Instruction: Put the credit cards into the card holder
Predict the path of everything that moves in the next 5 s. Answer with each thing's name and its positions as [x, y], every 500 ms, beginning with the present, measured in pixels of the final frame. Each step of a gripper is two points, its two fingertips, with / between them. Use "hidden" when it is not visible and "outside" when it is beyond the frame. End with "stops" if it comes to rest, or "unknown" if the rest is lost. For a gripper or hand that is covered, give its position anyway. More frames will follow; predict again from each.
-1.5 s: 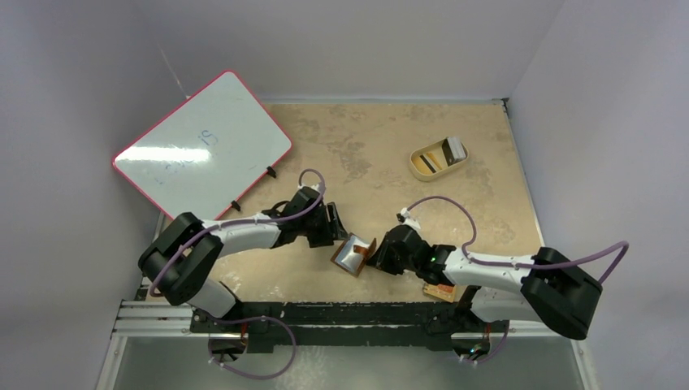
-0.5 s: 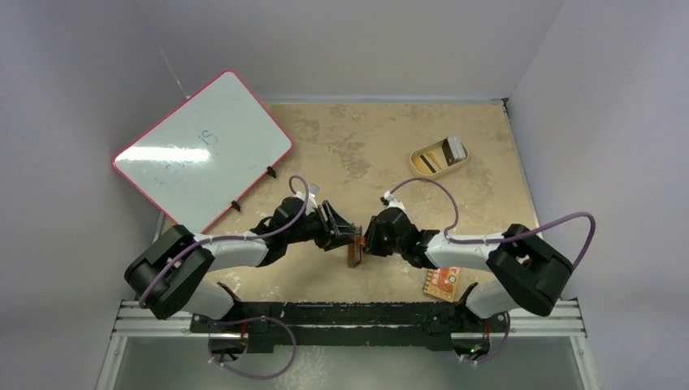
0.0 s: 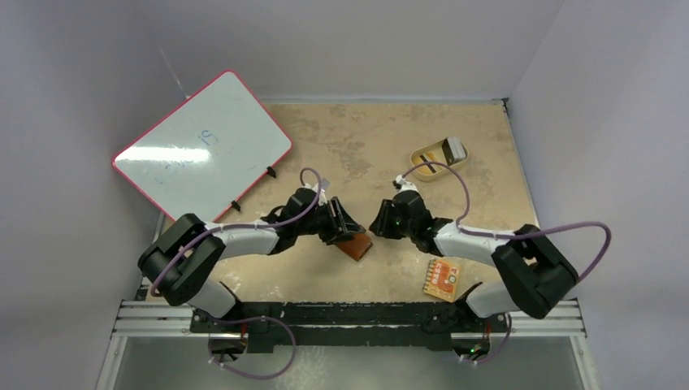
brown leather card holder: [353, 243] [342, 246] [331, 249] [328, 249] [324, 250] [317, 249] stops
robot's left gripper: [354, 236]/[363, 230] [351, 227]/[360, 223] [324, 236]/[333, 234] [316, 242]/[326, 240] [313, 240]/[321, 237] [305, 248]/[313, 245] [303, 251]/[311, 247] [299, 250]/[308, 247] [304, 242]/[313, 238] [314, 235]/[318, 234] [312, 236]/[317, 234]
robot's right gripper: [370, 227]/[377, 228] [375, 224]/[383, 224] [341, 249]/[346, 247] [338, 241]/[346, 237] [336, 248]/[343, 239] [328, 256]/[332, 244] [329, 249]/[330, 245] [327, 245]/[328, 242] [327, 247]/[328, 245] [327, 248]/[327, 246] [331, 249]/[334, 244]

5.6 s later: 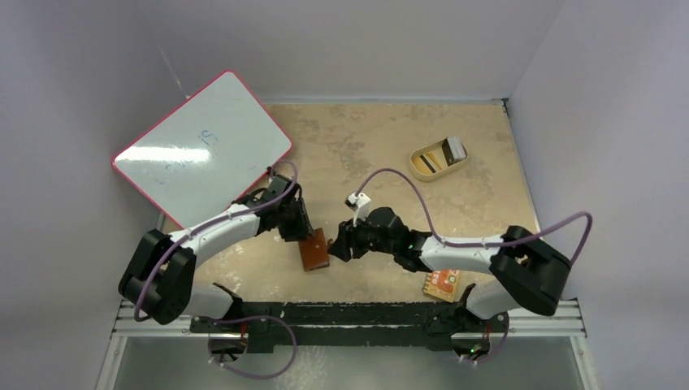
brown leather card holder: [313, 249] [314, 249] [314, 249] [316, 249] [319, 248] [323, 246] [325, 245] [328, 245] stops
robot's left gripper: [306, 237]/[314, 234] [300, 245]/[312, 241] [297, 244]/[310, 239] [295, 256]/[311, 250] [305, 252]/[314, 248] [307, 250]/[316, 246] [311, 249]/[319, 245] [312, 249]/[321, 245] stops
robot's right gripper: [328, 249]/[337, 243] [331, 242]/[340, 242] [328, 243]/[335, 244] [331, 244]/[337, 245] [332, 239]/[337, 240] [333, 235]/[337, 235] [330, 241]/[333, 241] [331, 237]/[336, 237] [333, 233]/[341, 233] stops

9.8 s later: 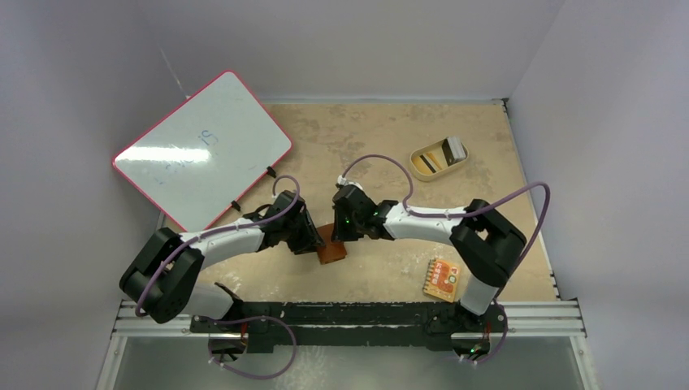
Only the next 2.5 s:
robot's left gripper: [316, 248]/[324, 244] [313, 249]/[321, 244] [297, 228]/[309, 221] [263, 175]/[285, 166] [257, 181]/[281, 174] [260, 185]/[284, 178]
robot's right gripper: [333, 239]/[333, 239] [328, 240]/[328, 240] [331, 233]/[334, 233] [335, 181]/[363, 180] [351, 186]/[381, 186] [356, 185]/[385, 187]

